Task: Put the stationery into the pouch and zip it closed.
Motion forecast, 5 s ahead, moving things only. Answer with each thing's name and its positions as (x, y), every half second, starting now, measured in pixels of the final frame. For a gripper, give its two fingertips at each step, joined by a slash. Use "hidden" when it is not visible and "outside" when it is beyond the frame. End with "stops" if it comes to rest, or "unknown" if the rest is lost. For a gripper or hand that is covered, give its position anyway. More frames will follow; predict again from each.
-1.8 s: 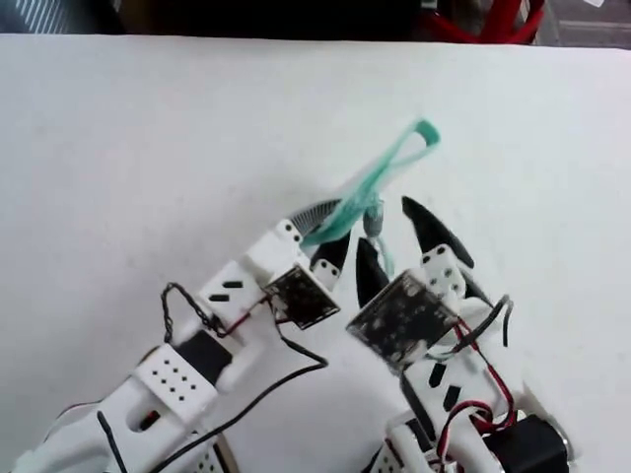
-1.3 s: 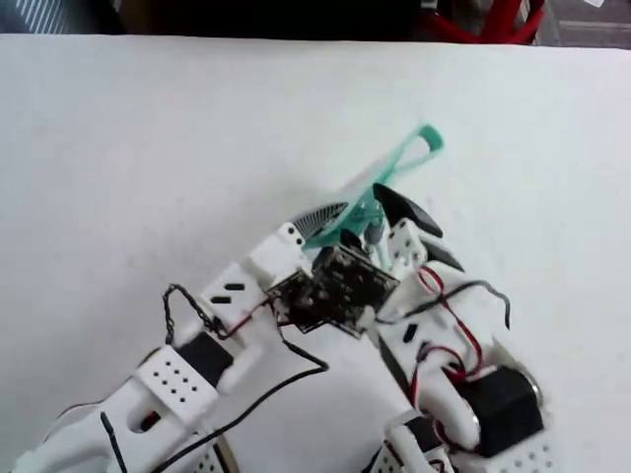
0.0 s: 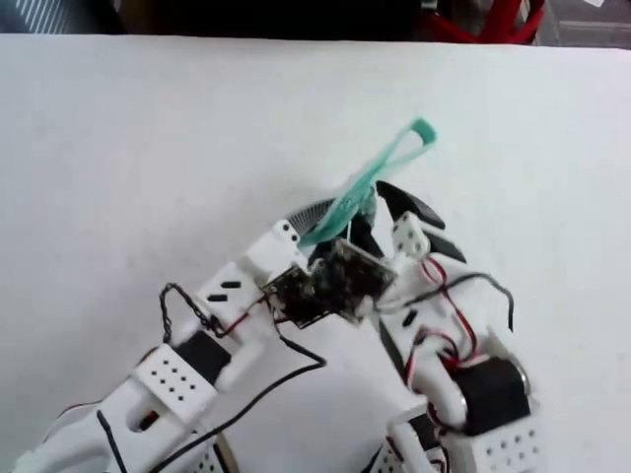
right gripper: (356, 213)/(377, 180) (360, 202)/(373, 186) (375, 182)/(381, 175) (399, 151)/(405, 144) (407, 143)/(416, 132) (400, 159)/(415, 133) (394, 176)/(413, 133) (391, 186)/(407, 147) (391, 191)/(398, 171) (404, 155)/(411, 145) (418, 188)/(443, 173)

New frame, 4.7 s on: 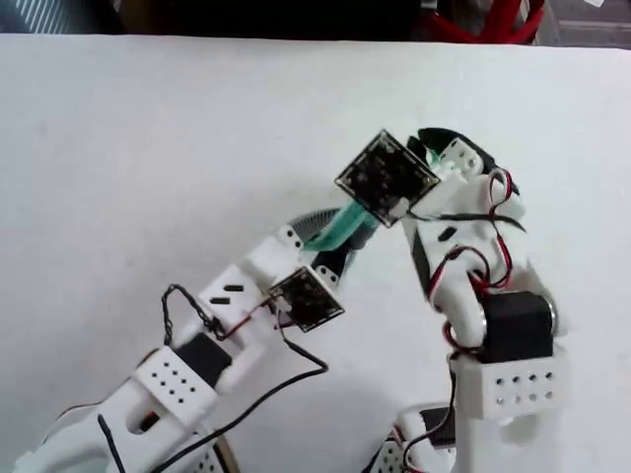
right gripper: (410, 136)/(419, 130) (424, 223)/(458, 201) (381, 229)/(429, 218) (364, 222)/(413, 206) (362, 217)/(407, 201) (368, 213)/(409, 200) (369, 213)/(405, 200) (352, 227)/(379, 207) (361, 221)/(387, 204) (376, 210)/(403, 198) (415, 194)/(437, 175)

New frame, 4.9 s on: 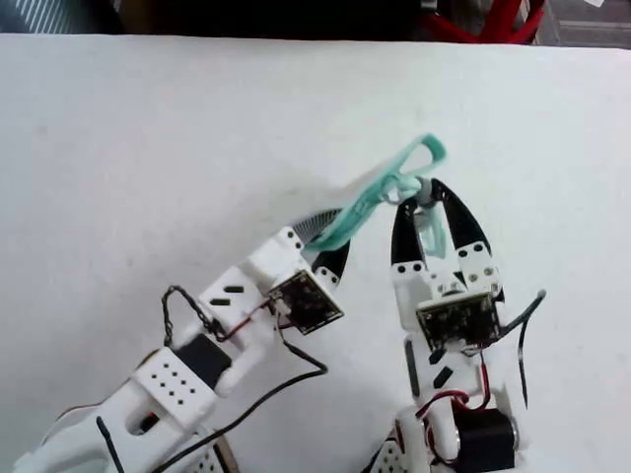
clear pouch with teal trim: (374, 192) (374, 191) (369, 189) (361, 186) (356, 181) (287, 127) (288, 141) (309, 182) (315, 207) (327, 231) (329, 244)
yellow pencil: hidden hidden hidden hidden hidden hidden (281, 167) (277, 172) (284, 190) (298, 211) (304, 225)
dark red pen: hidden hidden hidden hidden hidden hidden (293, 176) (285, 187) (288, 208) (301, 228) (307, 239)
left gripper: (343, 209)/(352, 222) (344, 209)/(352, 223) (343, 211)/(349, 228) (338, 212)/(343, 228) (329, 206)/(335, 220) (270, 153)/(276, 163) (311, 154)/(313, 167) (356, 196)/(355, 211) (361, 224)/(357, 236) (360, 234)/(358, 249) (311, 222)/(326, 258)
right gripper: (411, 197)/(434, 178) (432, 180)/(449, 160) (449, 138)/(466, 120) (444, 95)/(466, 82) (488, 97)/(521, 86) (494, 142)/(536, 137) (481, 202)/(518, 200) (475, 226)/(505, 224) (474, 227)/(504, 225) (473, 230)/(503, 228) (476, 239)/(504, 237)

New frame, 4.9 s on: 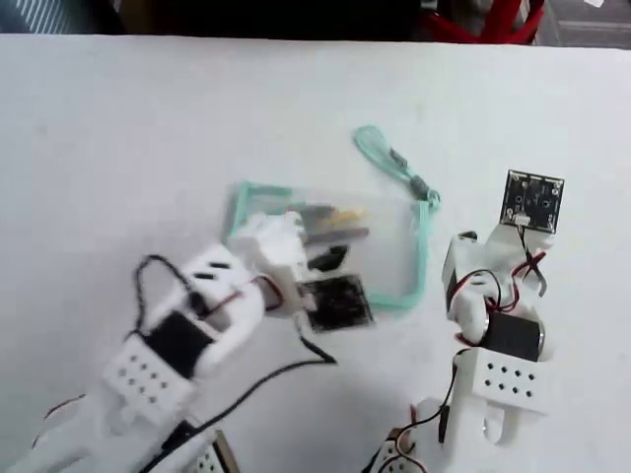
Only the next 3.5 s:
left gripper: (333, 209)/(349, 247) (222, 275)/(235, 299) (111, 340)/(120, 350) (0, 406)/(6, 402) (0, 426)/(24, 423) (112, 244)/(129, 244) (144, 240)/(159, 242) (149, 292)/(164, 294)
right gripper: (473, 232)/(503, 230) (485, 269)/(509, 266) (496, 307)/(515, 303) (508, 345)/(521, 340) outside (478, 218)/(522, 217) (451, 249)/(486, 248) (416, 288)/(442, 286)

